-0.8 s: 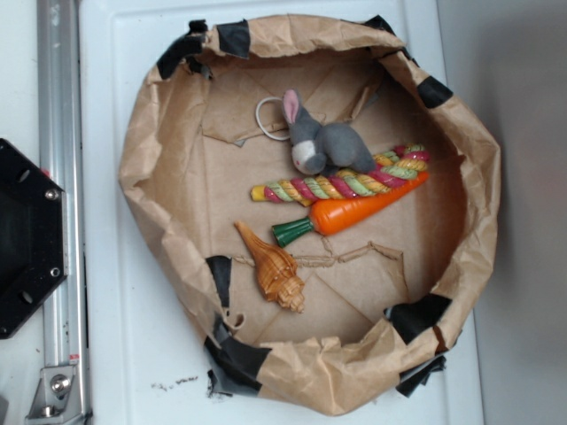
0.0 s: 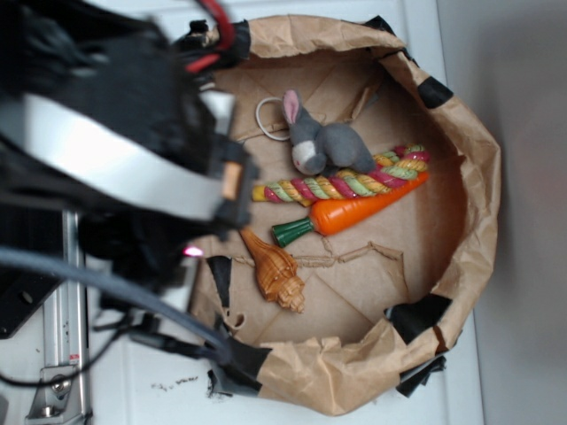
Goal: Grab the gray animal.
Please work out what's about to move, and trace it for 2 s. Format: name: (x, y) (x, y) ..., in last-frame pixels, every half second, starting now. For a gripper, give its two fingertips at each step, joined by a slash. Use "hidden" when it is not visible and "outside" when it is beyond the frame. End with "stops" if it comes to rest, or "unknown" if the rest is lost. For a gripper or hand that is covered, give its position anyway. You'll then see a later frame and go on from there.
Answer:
robot's right gripper: (188, 164)/(164, 288) (350, 132)/(307, 222) (347, 83)/(294, 157) (339, 92)/(292, 159) (326, 127)/(295, 177)

